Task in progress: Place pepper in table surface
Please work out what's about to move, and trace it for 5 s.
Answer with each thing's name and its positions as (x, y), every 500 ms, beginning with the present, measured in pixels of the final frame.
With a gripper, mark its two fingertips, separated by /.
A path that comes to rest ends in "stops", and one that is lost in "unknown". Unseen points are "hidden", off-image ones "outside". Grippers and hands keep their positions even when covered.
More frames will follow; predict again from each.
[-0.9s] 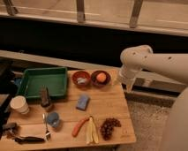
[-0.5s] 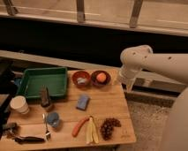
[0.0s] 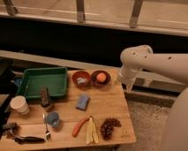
robot's right gripper: (114, 85)/(131, 91) (114, 85)/(131, 91) (114, 84)/(130, 90) (102, 89)/(118, 94) (89, 101)/(106, 106) (89, 101)/(106, 106) (80, 107)/(97, 111) (73, 114)/(91, 117) (67, 119)/(85, 121) (68, 119)/(86, 120) (72, 120)/(89, 122)

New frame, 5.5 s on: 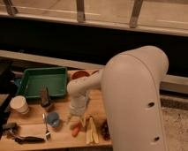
red chili pepper: (79, 127) (79, 127) (79, 127) (78, 126) (79, 118) (85, 105) (86, 104) (93, 100) (99, 102) (99, 104) (98, 105)
robot's right gripper: (70, 122)/(86, 124) (70, 123)/(86, 126) (71, 124)/(86, 127) (78, 125)/(81, 126) (80, 117)/(81, 117) (86, 103)/(87, 103) (86, 103)/(88, 103) (95, 98)/(96, 99) (101, 100)/(103, 101) (97, 98)/(107, 106) (95, 97)/(107, 107)

